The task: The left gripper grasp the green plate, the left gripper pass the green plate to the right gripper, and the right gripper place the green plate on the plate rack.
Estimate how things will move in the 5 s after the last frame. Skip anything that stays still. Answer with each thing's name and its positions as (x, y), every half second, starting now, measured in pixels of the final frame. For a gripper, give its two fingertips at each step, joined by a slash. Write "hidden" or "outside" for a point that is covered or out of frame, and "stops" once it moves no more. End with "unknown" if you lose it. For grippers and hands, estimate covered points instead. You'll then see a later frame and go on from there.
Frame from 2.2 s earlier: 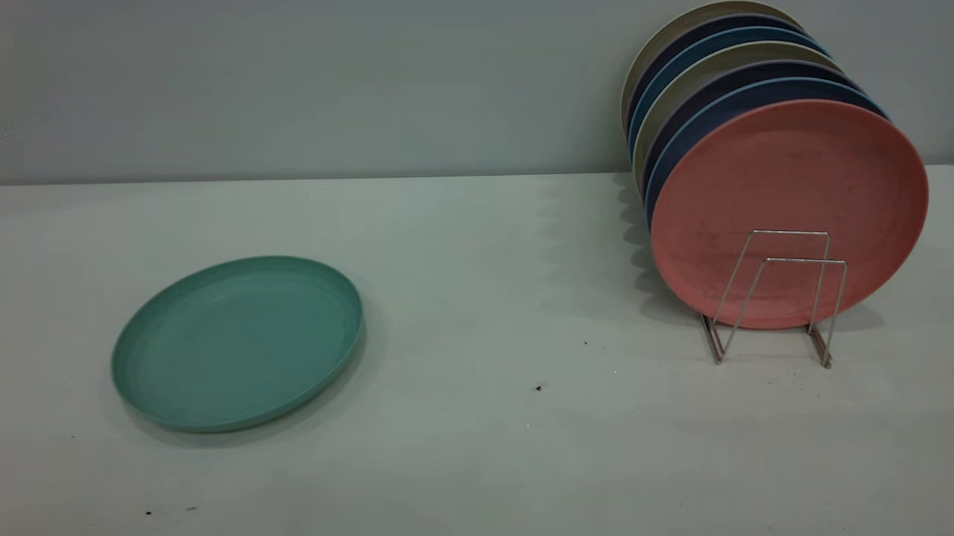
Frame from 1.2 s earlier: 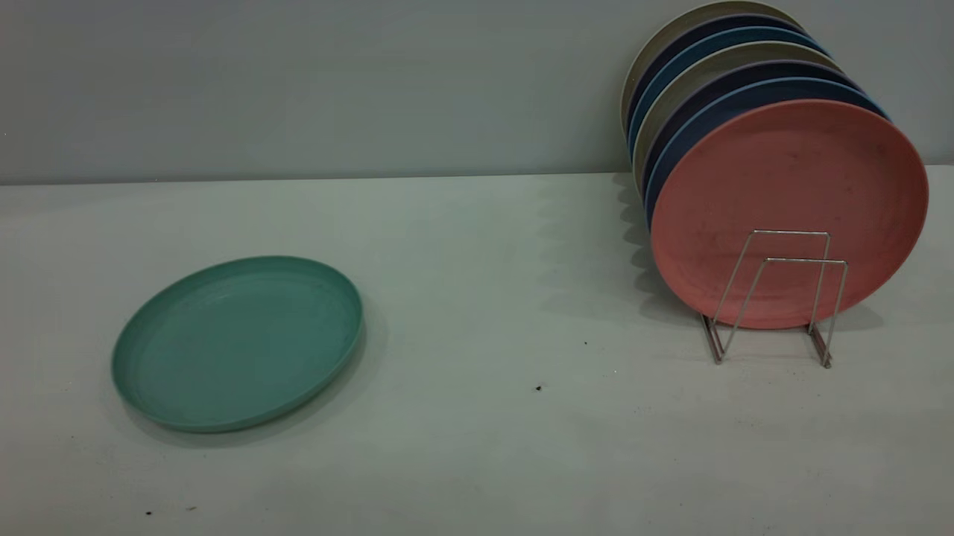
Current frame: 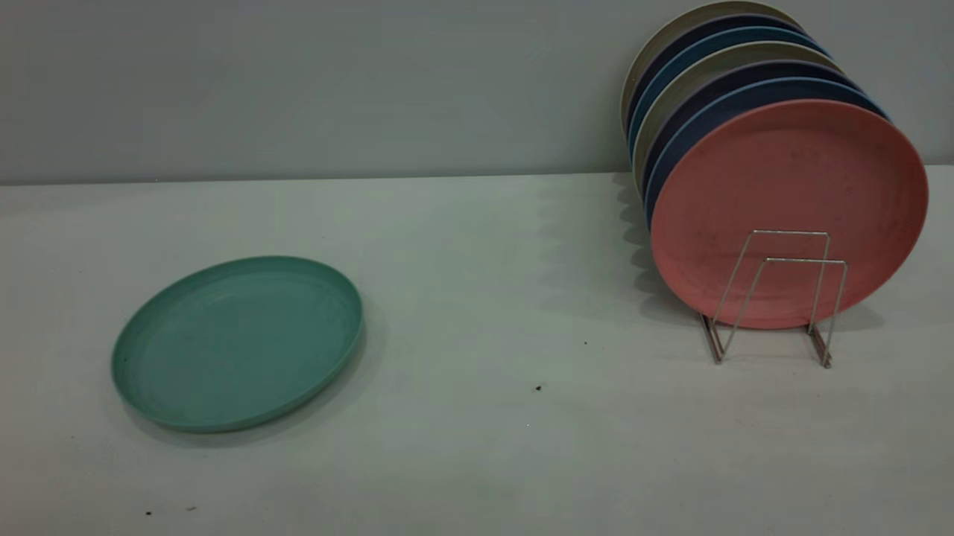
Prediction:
green plate: (237, 344) (237, 344) (237, 344) (237, 344) (237, 344) (237, 344) (249, 347) (267, 349) (310, 288) (387, 246) (457, 228)
robot's left gripper: outside outside (4, 298)/(65, 268) (85, 331)/(133, 297) (94, 410)/(139, 373) (135, 424)/(173, 388) (141, 403)/(163, 384) (147, 384)/(149, 383) (188, 285)/(189, 284) (250, 232)/(251, 231) (339, 235)/(340, 234)
robot's right gripper: outside outside outside outside outside outside outside outside outside (842, 180)/(872, 192) (752, 226)/(778, 237)

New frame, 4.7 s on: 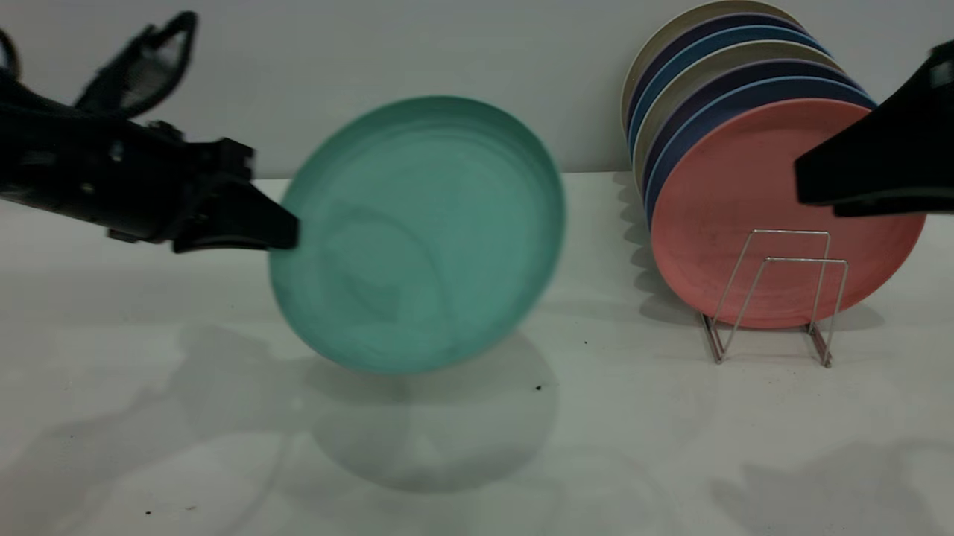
green plate: (417, 234) (479, 225) (507, 228) (560, 248) (587, 267) (589, 270) (592, 276) (637, 311) (743, 355) (800, 304) (822, 197)
robot's left gripper: (289, 232)/(290, 231) (344, 228)/(345, 228) (367, 234)/(368, 233) (402, 244)/(403, 243) (432, 262)/(434, 261) (441, 258)/(458, 249) (401, 311)/(446, 298) (303, 404)/(339, 406) (192, 398)/(243, 406) (122, 401)/(180, 415) (130, 391)/(188, 405)
robot's right gripper: (805, 184)/(833, 196) (730, 259)/(755, 270) (687, 230)/(707, 244) (676, 236)/(696, 249) (676, 257)/(692, 268) (684, 266)/(690, 269) (684, 266)/(690, 270) (726, 305)/(733, 306) (807, 294)/(810, 287) (868, 205)/(866, 196) (898, 52)/(897, 42)

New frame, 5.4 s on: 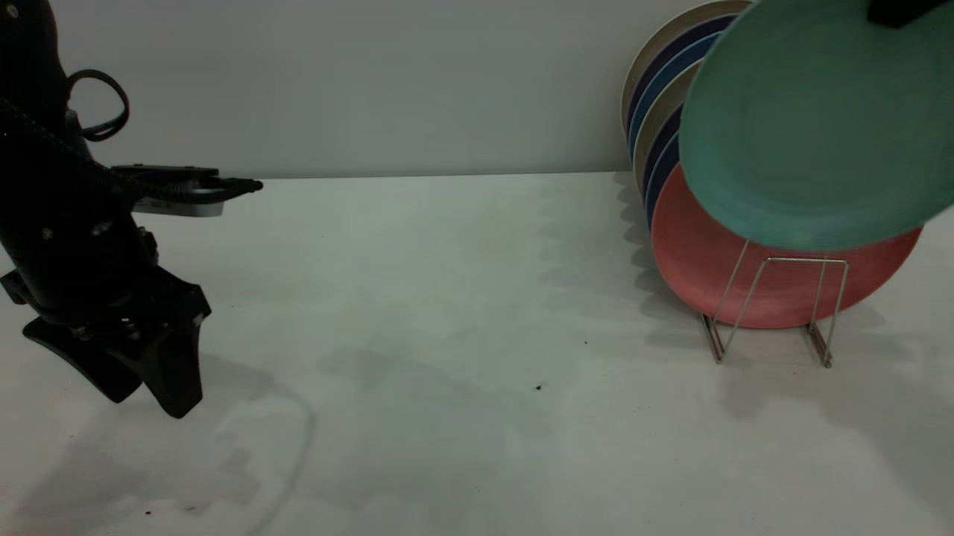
green plate: (839, 110) (842, 126) (834, 148) (816, 198) (806, 234) stops
robot's left gripper: (132, 388)/(190, 402) (135, 389)/(187, 401) (135, 389)/(188, 401) (135, 389)/(188, 401) (134, 390)/(188, 400) (72, 327)/(134, 339) outside outside outside outside outside
robot's right gripper: (887, 11)/(886, 1) (884, 27)/(883, 18) (865, 63)/(864, 55) (851, 102)/(849, 82) (833, 134)/(833, 106) (848, 122)/(885, 120) outside outside outside outside outside

